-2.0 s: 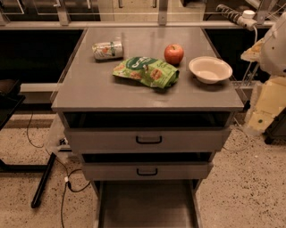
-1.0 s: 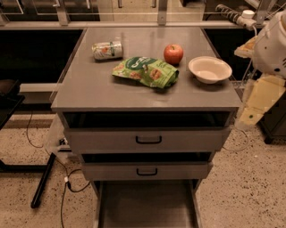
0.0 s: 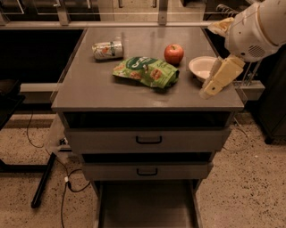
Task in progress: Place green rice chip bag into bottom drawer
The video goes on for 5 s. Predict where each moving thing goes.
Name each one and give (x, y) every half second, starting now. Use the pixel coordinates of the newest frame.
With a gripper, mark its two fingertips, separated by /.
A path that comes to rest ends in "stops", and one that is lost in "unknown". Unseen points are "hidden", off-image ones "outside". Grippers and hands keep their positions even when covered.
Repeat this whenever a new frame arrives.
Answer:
robot gripper: (202, 96)/(208, 28) (197, 94)/(206, 31) (185, 90)/(199, 35) (172, 87)/(188, 39) (160, 89)/(177, 43) (158, 89)/(173, 45) (155, 85)/(172, 43) (150, 80)/(168, 43) (147, 79)/(165, 46) (146, 81)/(163, 50) (144, 83)/(160, 53)

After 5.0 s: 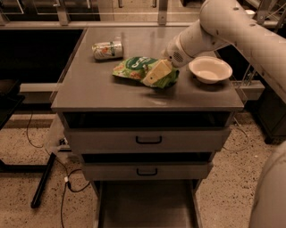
green rice chip bag: (147, 72) (147, 71) (147, 70) (147, 69) (147, 69) (152, 69) (157, 69) (170, 82) (184, 95) (186, 118) (183, 130)
robot gripper: (144, 83)/(160, 53) (146, 78)/(156, 59) (147, 73)/(152, 64) (148, 72)/(152, 64) (148, 73)/(152, 64) (155, 73)/(160, 62) (162, 73)/(168, 61) (178, 87)/(185, 71) (195, 102)/(202, 82) (198, 128)/(204, 105) (196, 140)/(201, 119)

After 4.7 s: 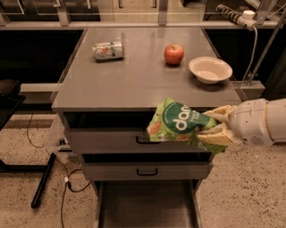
green rice chip bag: (185, 126) (183, 132) (178, 152) (177, 166) (178, 174) (180, 179) (181, 183) (175, 193) (172, 198) stops
robot gripper: (197, 136)/(202, 114) (195, 142)/(200, 121) (191, 164)/(196, 145) (189, 178)/(194, 160) (189, 185)/(194, 168) (191, 188)/(195, 172) (192, 192)/(196, 176) (183, 201)/(187, 186) (179, 205)/(183, 191) (177, 207)/(181, 194) (176, 206)/(181, 195)

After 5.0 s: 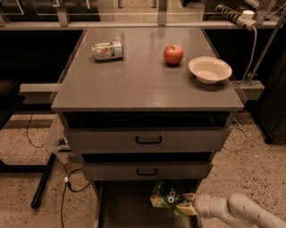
green rice chip bag: (170, 199) (169, 199) (168, 199) (163, 201) (161, 200) (160, 199) (158, 199) (158, 201) (158, 204) (157, 207) (156, 207)
robot gripper: (176, 206)/(181, 195) (175, 206)/(180, 194) (174, 206)/(179, 195) (170, 207)/(175, 196) (168, 206)/(172, 195) (166, 205)/(170, 194) (164, 205)/(168, 195) (164, 207)/(168, 196) (164, 210)/(167, 199) (163, 213)/(167, 202) (162, 213)/(166, 202)

